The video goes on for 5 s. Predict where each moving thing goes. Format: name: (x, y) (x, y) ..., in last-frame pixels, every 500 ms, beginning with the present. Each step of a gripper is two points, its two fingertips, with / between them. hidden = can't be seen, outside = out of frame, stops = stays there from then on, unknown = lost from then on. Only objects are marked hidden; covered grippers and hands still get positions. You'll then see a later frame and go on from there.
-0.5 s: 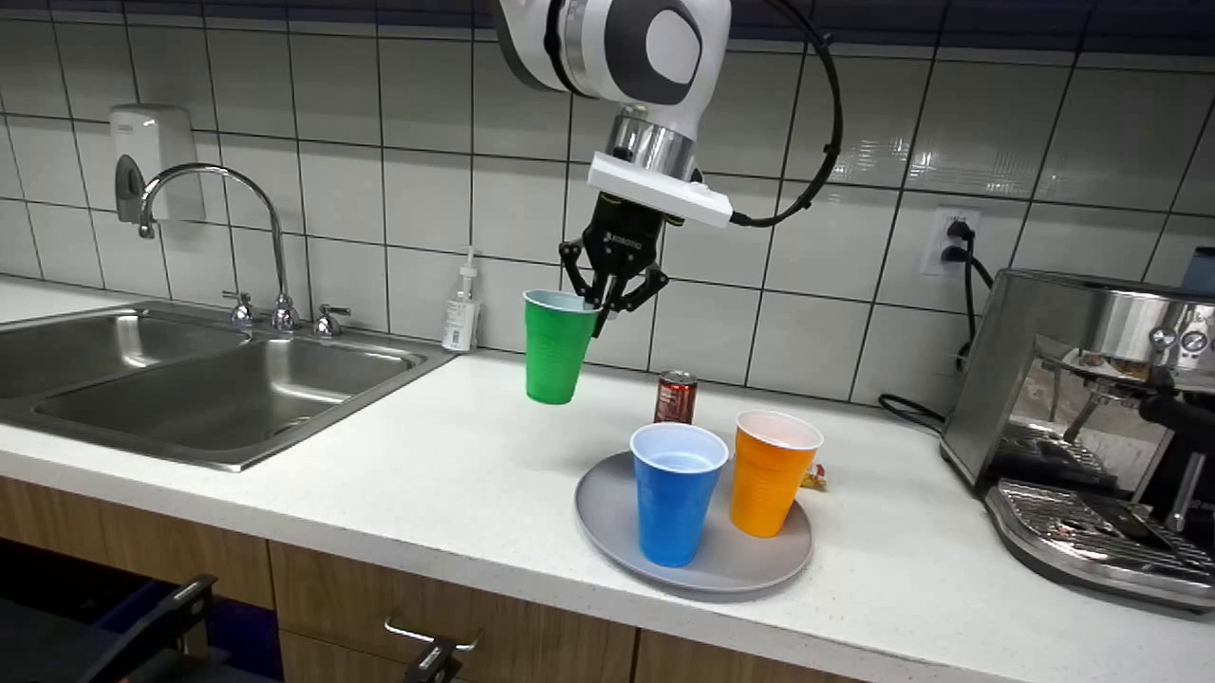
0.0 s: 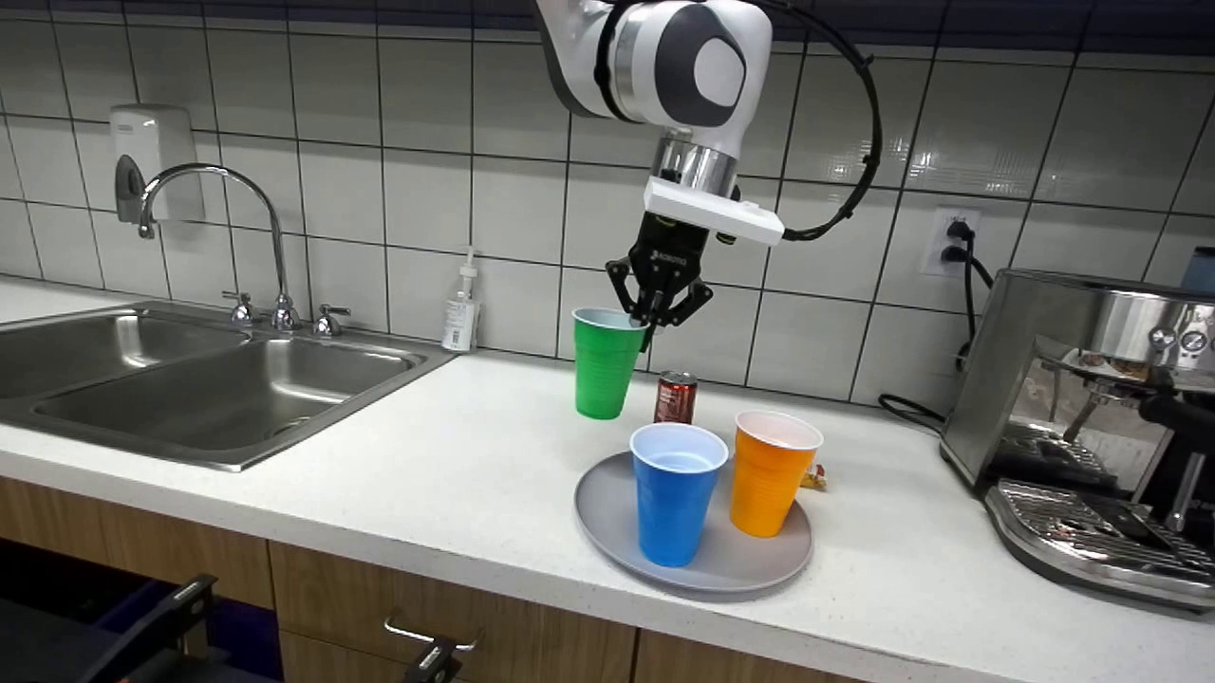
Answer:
green plastic cup: (606, 362) (637, 380) (665, 396) (673, 405) (677, 414) (679, 421) (681, 428) stops
gripper: (641, 353)/(638, 352) (676, 371)/(673, 371) (699, 387)/(696, 386) (705, 394)/(702, 394) (709, 401)/(707, 401) (704, 410)/(702, 410) (710, 415)/(699, 415) (730, 410)/(686, 410) (746, 385)/(688, 384) (758, 357)/(695, 352) (757, 343)/(688, 335)

